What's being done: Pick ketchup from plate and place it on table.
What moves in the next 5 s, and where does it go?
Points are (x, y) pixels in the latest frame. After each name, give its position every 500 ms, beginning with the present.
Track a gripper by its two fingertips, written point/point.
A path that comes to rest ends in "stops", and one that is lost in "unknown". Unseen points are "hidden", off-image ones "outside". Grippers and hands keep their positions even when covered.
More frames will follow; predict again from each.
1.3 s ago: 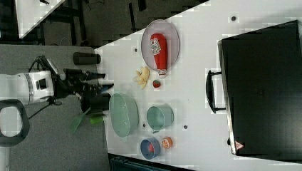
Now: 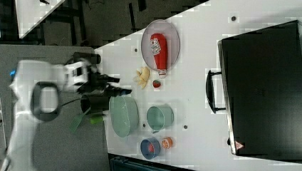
red ketchup bottle: (159, 52) (159, 52) (159, 52) (159, 52) (157, 51) (155, 49) (152, 48) (146, 61) (140, 73) (152, 85) (172, 95)
black robot gripper: (119, 80)/(131, 91) (132, 73)/(143, 80) (145, 65)/(156, 69) (157, 57)/(168, 58) (157, 55)/(167, 56) (156, 53)/(165, 54) (155, 53)/(163, 53) (149, 66)/(157, 67) (143, 79)/(151, 81) (154, 90)/(162, 93) (172, 100)/(180, 104)

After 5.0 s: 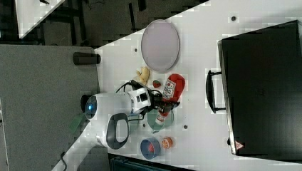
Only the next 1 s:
red ketchup bottle: (171, 94) (180, 99) (185, 101)
black robot gripper: (172, 100)/(180, 103) (171, 98)/(183, 106) (160, 93)/(175, 102)

